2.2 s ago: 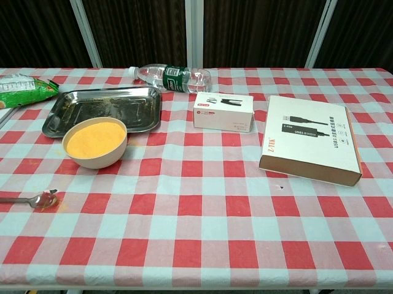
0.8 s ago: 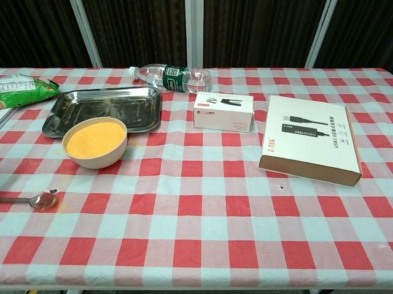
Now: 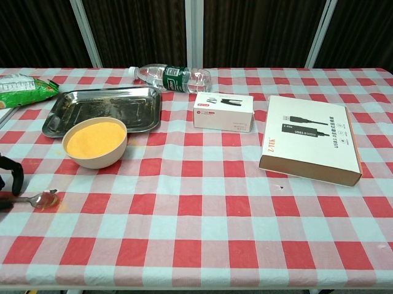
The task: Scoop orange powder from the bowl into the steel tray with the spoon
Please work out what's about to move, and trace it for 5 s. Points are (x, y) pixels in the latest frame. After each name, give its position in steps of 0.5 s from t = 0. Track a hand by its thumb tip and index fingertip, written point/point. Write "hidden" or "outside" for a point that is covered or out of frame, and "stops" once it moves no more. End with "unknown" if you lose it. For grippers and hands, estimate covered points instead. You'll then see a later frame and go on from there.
metal spoon: (29, 200) (27, 195) (31, 163) (57, 124) (71, 131) (73, 133) (73, 133) (73, 133) (70, 129) (74, 115) (83, 124)
five-fingered robot hand: (11, 205)/(16, 194) (11, 198)/(16, 189) (17, 164)/(21, 157) (44, 124)/(48, 117) (55, 127)/(67, 115) (55, 130)/(66, 119) (55, 132)/(61, 124) (55, 131)/(60, 125) (51, 125)/(55, 119) (54, 103)/(59, 98) (66, 113)/(71, 108)

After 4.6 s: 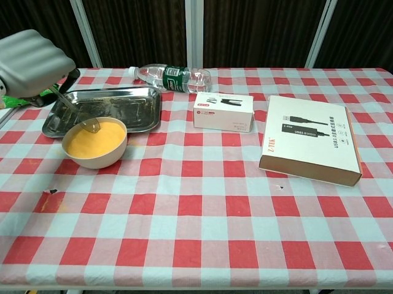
metal spoon: (76, 111) (86, 129) (87, 133) (78, 117) (74, 111) (77, 124) (77, 126) (73, 119) (70, 109) (72, 101) (73, 116)
five-fingered robot hand: (56, 97)/(61, 92) (70, 119)/(74, 114) (71, 126)/(75, 120) (58, 106)/(62, 100) (54, 95)/(61, 89) (62, 112)/(69, 107) (63, 116)/(69, 110) (55, 113)/(59, 107) (50, 97)/(55, 92) (52, 85)/(58, 79) (59, 104)/(71, 97)

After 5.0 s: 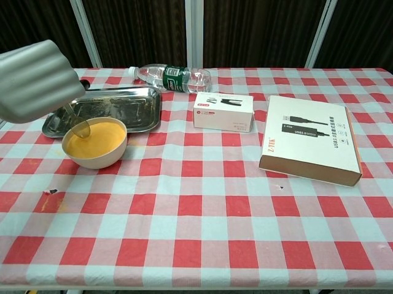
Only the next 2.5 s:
metal spoon: (73, 116) (78, 102) (83, 96) (93, 106) (99, 114) (99, 114)
five-fingered robot hand: (59, 104)/(71, 97) (59, 91)/(66, 84) (65, 92)/(68, 85) (76, 103)/(82, 91) outside outside

